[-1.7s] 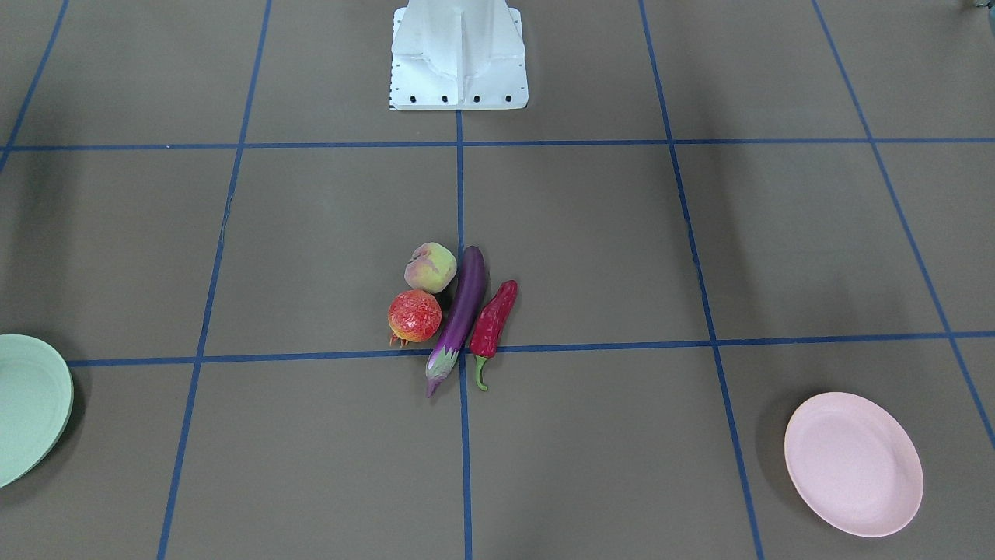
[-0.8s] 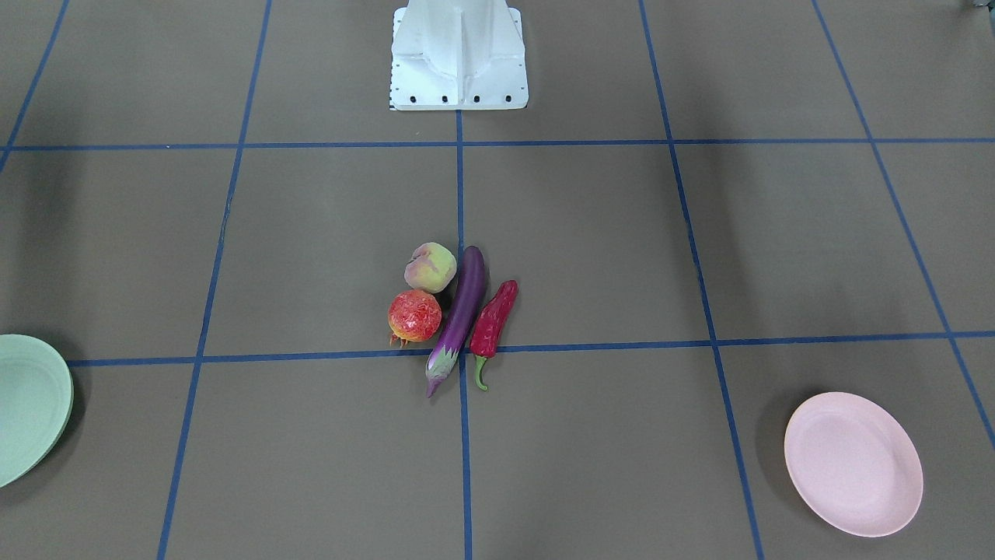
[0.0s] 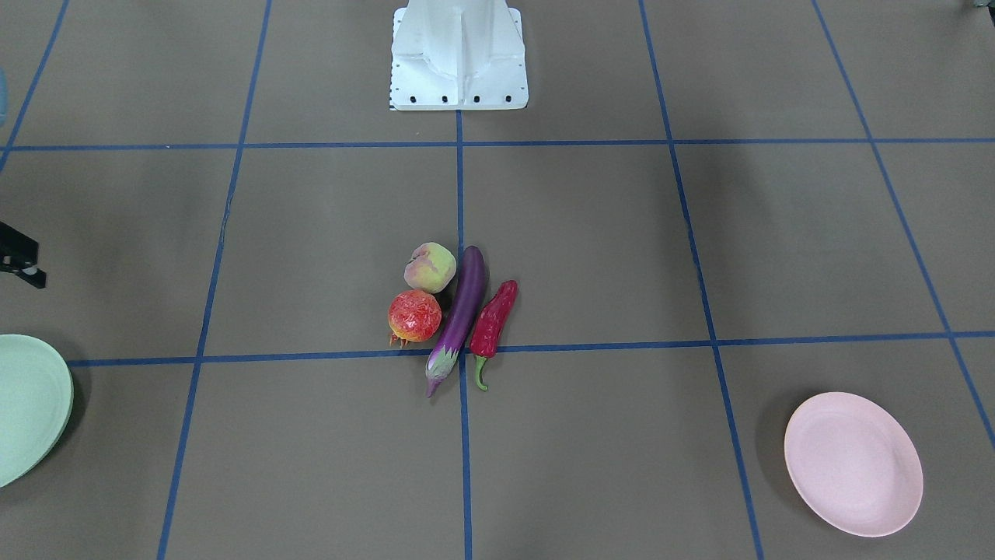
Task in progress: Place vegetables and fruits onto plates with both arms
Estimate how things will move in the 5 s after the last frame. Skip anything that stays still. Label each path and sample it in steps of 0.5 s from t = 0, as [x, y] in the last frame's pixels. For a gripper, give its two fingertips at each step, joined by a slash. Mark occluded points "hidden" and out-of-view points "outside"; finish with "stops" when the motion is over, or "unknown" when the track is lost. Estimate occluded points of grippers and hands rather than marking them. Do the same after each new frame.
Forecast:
red pomegranate: [414, 316] [414, 316] [414, 316] [414, 316] [414, 316] [414, 316] [387, 323] [345, 336] hidden hidden hidden
robot's right gripper: [52, 280]/outside [248, 279]/[182, 289] [390, 292]/[328, 295] [441, 304]/[380, 306] [442, 307]/[384, 308] [441, 308]/[384, 309] [436, 312]/[387, 313] [375, 327]/[323, 333] [189, 359]/[128, 379] outside outside

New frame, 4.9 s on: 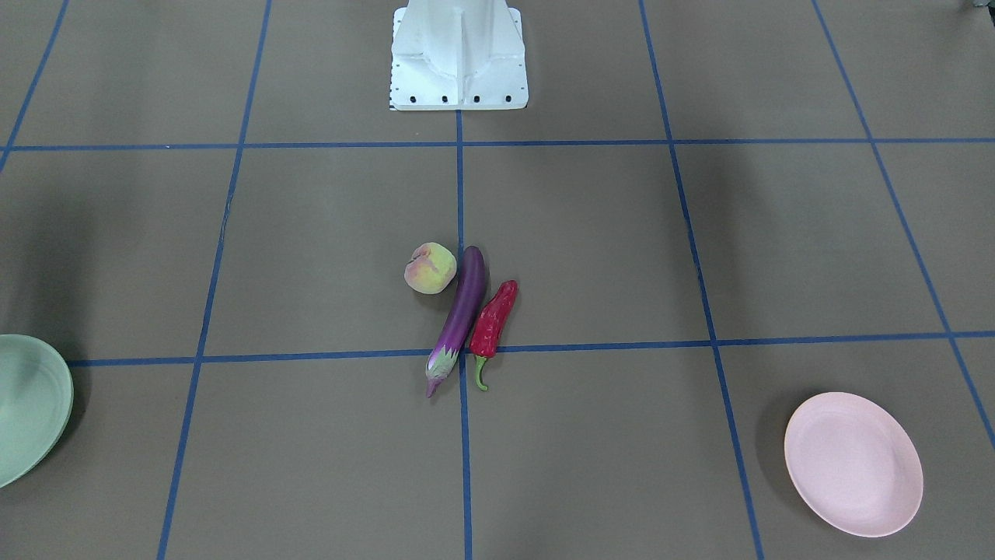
green-pink peach: [431, 268] [431, 268] [431, 268] [431, 268] [431, 268] [431, 268] [427, 271] [423, 275] [307, 343] [113, 405] hidden
robot's right gripper: outside outside [102, 341]/[29, 361] [336, 286]/[271, 292] [429, 260]/[370, 265] [453, 256]/[398, 260] [462, 260]/[408, 265] [449, 268]/[404, 272] [373, 321]/[321, 329] [143, 386]/[80, 404] outside

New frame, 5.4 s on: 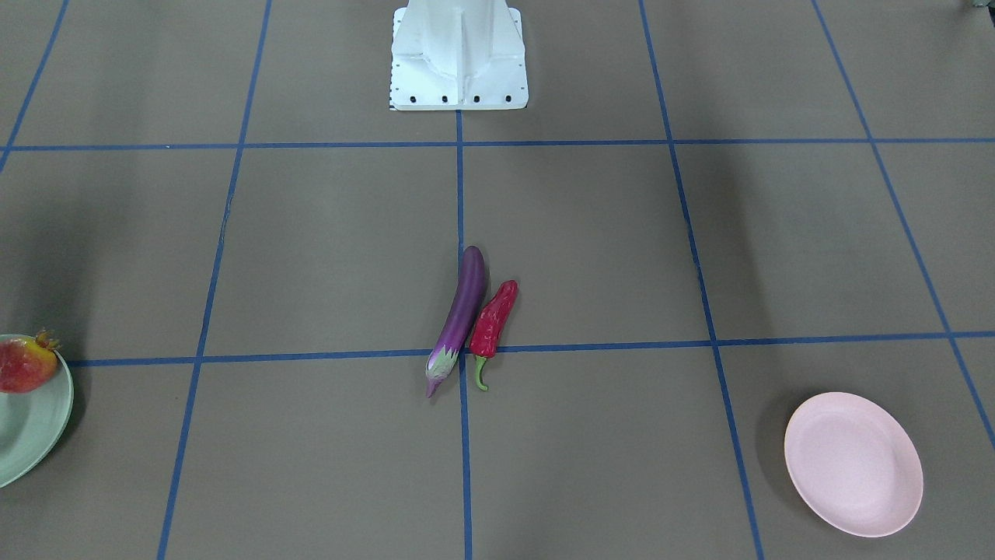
robot's left gripper: outside outside outside outside/[971, 269] [861, 302]/[801, 281] [693, 301]/[638, 281] [597, 305]/[546, 285] [543, 299]/[494, 282] [500, 263]/[452, 255] [482, 265]/[440, 261] [473, 268]/[453, 267]

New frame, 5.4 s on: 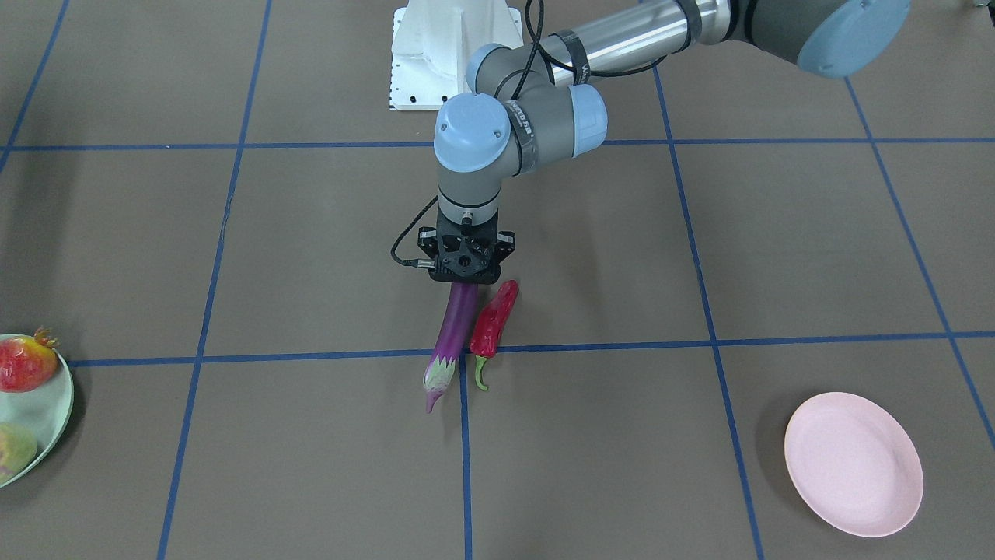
purple eggplant: [452, 331] [597, 384] [741, 437] [885, 489] [879, 488] [871, 485] stops
red chili pepper: [493, 325] [493, 325] [493, 325] [493, 325] [493, 325] [493, 325] [493, 325] [493, 325] [498, 330] [517, 346] [611, 388]
robot's left gripper: [473, 273]/[452, 271] [541, 299]/[518, 296] [769, 390]/[744, 384] [905, 434]/[880, 426] [916, 429]/[859, 407] [857, 417]/[794, 399] [630, 366]/[571, 357] [529, 324]/[473, 317] [511, 316]/[469, 312] [505, 322]/[489, 320] [610, 370]/[592, 367]

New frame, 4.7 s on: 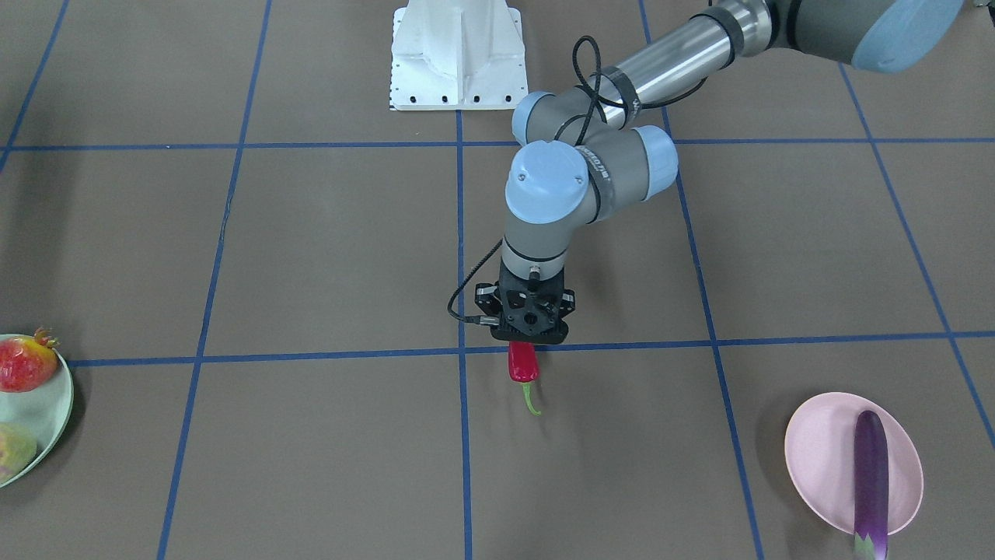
red chili pepper: [524, 352] [666, 410] [768, 449] [788, 447] [807, 445] [821, 443] stops
robot's left gripper: [526, 333]/[509, 332] [691, 399]/[672, 395] [850, 438]/[830, 431] [883, 435]/[834, 418] [921, 420]/[854, 397] outside/[980, 331] outside outside outside stops

